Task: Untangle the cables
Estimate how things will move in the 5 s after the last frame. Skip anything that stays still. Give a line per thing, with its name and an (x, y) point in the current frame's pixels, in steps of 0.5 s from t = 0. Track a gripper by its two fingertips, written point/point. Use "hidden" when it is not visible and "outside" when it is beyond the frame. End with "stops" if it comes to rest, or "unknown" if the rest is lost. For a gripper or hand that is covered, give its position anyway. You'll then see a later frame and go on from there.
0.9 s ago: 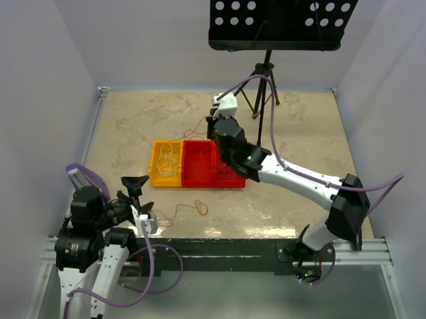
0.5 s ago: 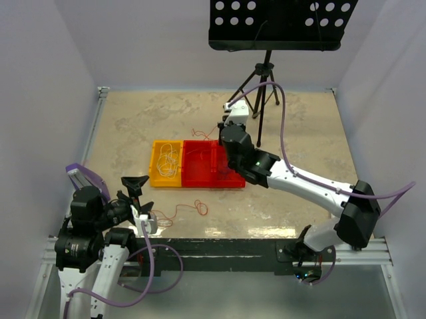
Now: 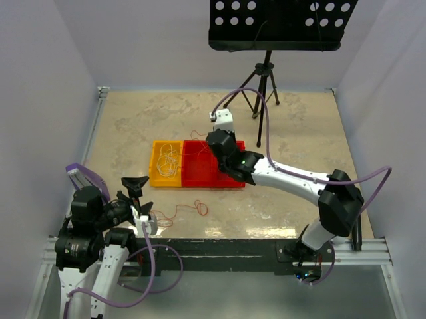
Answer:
thin orange cable: (198, 146) (206, 144) (204, 145) hidden hidden hidden hidden (198, 154) stops
thin orange cable: (181, 213) (181, 213) (181, 213) (181, 213) (181, 213) (181, 213) (181, 213) (181, 213) (181, 213) (176, 202) (198, 156)
robot's right gripper: (223, 135)/(223, 135) (237, 130)/(237, 130) (225, 133)/(225, 133) (210, 150)/(210, 150) (203, 159)/(203, 159) (196, 157)/(203, 155) (193, 153)/(207, 149) (192, 206)/(207, 194) (190, 211)/(203, 201) (196, 194)/(196, 194) (204, 145)/(204, 145)

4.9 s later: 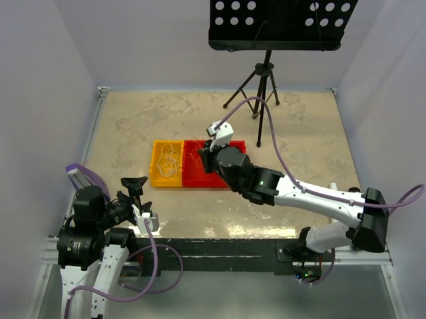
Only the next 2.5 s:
thin orange cable: (198, 154) (198, 154) (198, 154) hidden (200, 167) (200, 167)
thin orange cable: (198, 156) (199, 155) (196, 159) hidden (201, 168) (201, 168)
robot's left gripper: (147, 178)/(152, 201) (147, 178)/(151, 201) (146, 178)/(151, 201) (143, 167)/(154, 191) (138, 146)/(157, 162) (130, 139)/(153, 150)
robot's right gripper: (200, 149)/(200, 149) (206, 142)/(206, 142) (197, 153)/(197, 153) (196, 163)/(199, 162) (184, 135)/(204, 130) (214, 124)/(238, 120)

